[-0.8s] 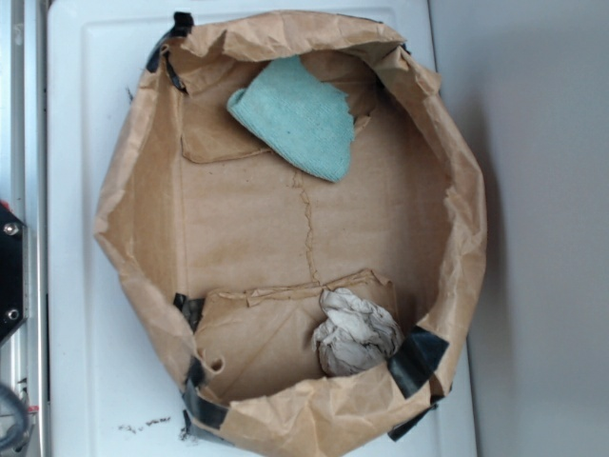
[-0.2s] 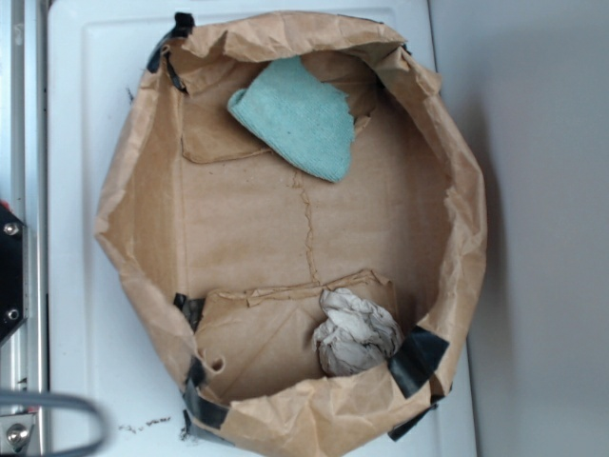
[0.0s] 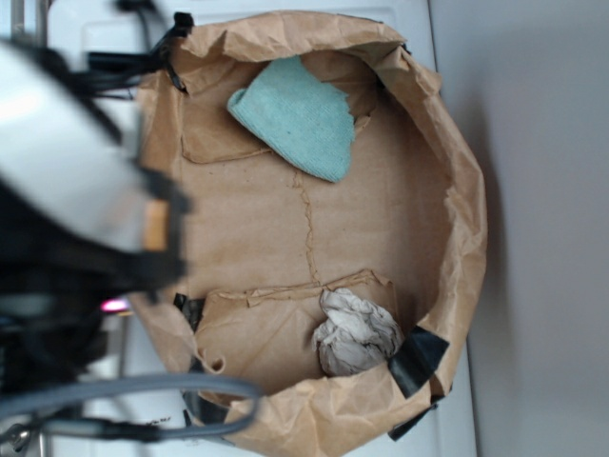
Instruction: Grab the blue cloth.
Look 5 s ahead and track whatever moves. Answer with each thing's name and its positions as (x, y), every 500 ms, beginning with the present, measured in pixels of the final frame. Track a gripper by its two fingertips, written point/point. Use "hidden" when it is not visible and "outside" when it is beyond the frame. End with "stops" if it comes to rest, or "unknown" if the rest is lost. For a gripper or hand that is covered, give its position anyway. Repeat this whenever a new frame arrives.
black robot gripper: outside (297, 309)/(385, 227) (347, 249)/(417, 186) (322, 241)/(392, 176) (297, 232)/(367, 166) (271, 224)/(343, 156) (295, 199)/(363, 132) (330, 170)/(393, 105) (352, 145)/(405, 93) (353, 141)/(403, 89) (309, 107)/(367, 42)

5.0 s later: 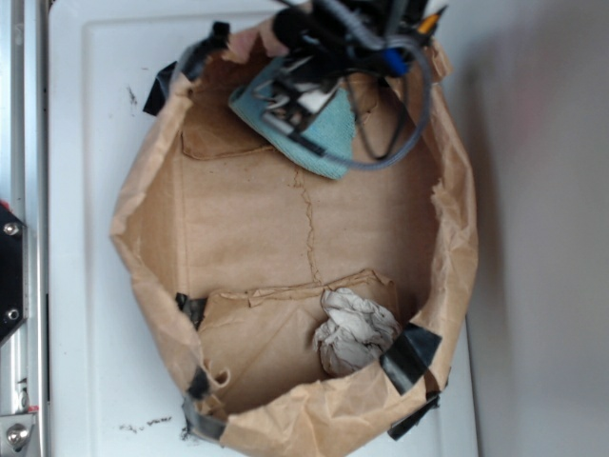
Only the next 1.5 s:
black robot gripper: (309, 107)/(367, 42) (277, 133)/(339, 71) (285, 153)/(344, 93) (291, 169)/(347, 110)

